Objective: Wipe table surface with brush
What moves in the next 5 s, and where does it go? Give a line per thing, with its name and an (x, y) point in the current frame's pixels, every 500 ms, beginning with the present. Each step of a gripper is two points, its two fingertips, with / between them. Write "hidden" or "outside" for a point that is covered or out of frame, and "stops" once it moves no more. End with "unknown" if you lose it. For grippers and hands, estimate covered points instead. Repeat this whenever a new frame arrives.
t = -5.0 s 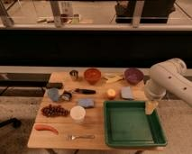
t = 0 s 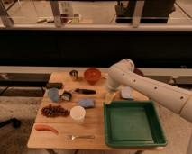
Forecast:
robot's right gripper: (106, 101)/(105, 83) (104, 100)/(103, 82) (100, 98)/(99, 81) (97, 98)/(96, 81) (95, 98)/(93, 82) (93, 99)/(91, 83) (89, 96)/(87, 81) (87, 95)/(85, 80) (86, 96)/(83, 80) (83, 95)/(80, 80) (83, 96)/(80, 80)

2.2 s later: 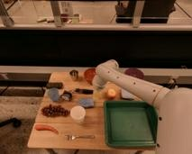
robot's right gripper: (93, 99)/(92, 82) (92, 99)/(90, 83) (88, 95)/(86, 80) (86, 95)/(84, 80) (84, 96)/(82, 80) (83, 95)/(80, 80) (83, 96)/(80, 81) (83, 95)/(81, 81) (84, 95)/(82, 81) (82, 96)/(81, 84) (80, 93)/(79, 87)

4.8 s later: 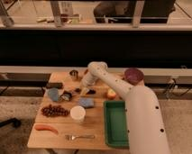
black-handled brush: (77, 93) (78, 93) (81, 94) (80, 91) (81, 88) (82, 86) (85, 84) (85, 83) (86, 82) (86, 81) (83, 81)
robot's right gripper: (81, 95)/(79, 85) (80, 92)/(79, 89) (82, 91)/(82, 89) (82, 88)/(81, 86) (83, 85)/(83, 83) (84, 83)/(84, 81) (87, 81)/(87, 79) (90, 79)/(90, 77) (92, 78)/(92, 76) (88, 77)/(88, 75) (84, 78)/(84, 76)

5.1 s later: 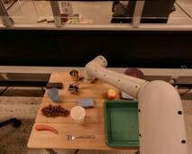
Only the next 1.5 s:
black-handled brush: (82, 81) (82, 85) (83, 87) (88, 86)
robot's right gripper: (84, 78)/(84, 76) (84, 83)/(84, 81) (85, 84)/(85, 82) (92, 83)/(93, 81)

